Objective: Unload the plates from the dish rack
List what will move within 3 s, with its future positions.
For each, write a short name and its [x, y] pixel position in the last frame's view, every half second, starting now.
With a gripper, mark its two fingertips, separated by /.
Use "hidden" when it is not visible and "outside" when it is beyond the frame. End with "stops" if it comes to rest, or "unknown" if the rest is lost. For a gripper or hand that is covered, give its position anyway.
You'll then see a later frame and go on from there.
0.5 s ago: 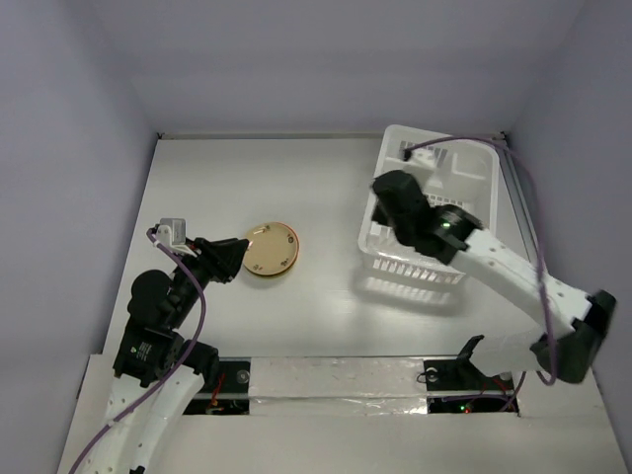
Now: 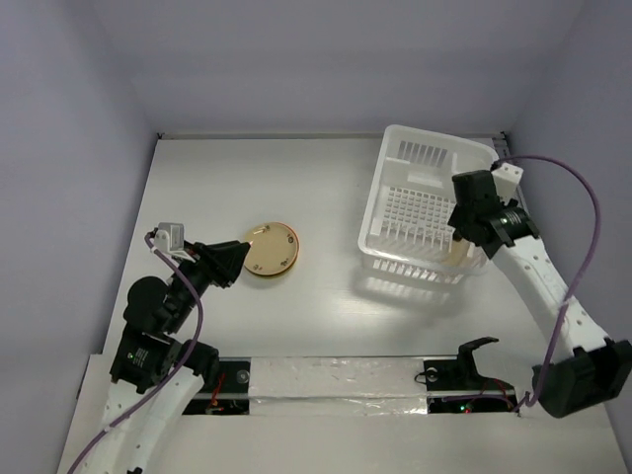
cream plate with dark patch: [459, 246] [460, 242] [460, 238] [453, 235] [429, 191] [341, 221] [267, 248]
left gripper: [250, 244]/[241, 242] [250, 247]/[241, 245] [251, 250]/[242, 247] [251, 250]/[242, 247] [251, 250]/[242, 247] [249, 245]/[231, 244] [247, 240]/[220, 241]
right gripper: [455, 238]/[470, 242] [457, 235]/[469, 237] [457, 232]/[467, 231] [452, 223]/[460, 221] [429, 170]/[438, 177] [350, 206]/[356, 213] [279, 238]/[284, 245]

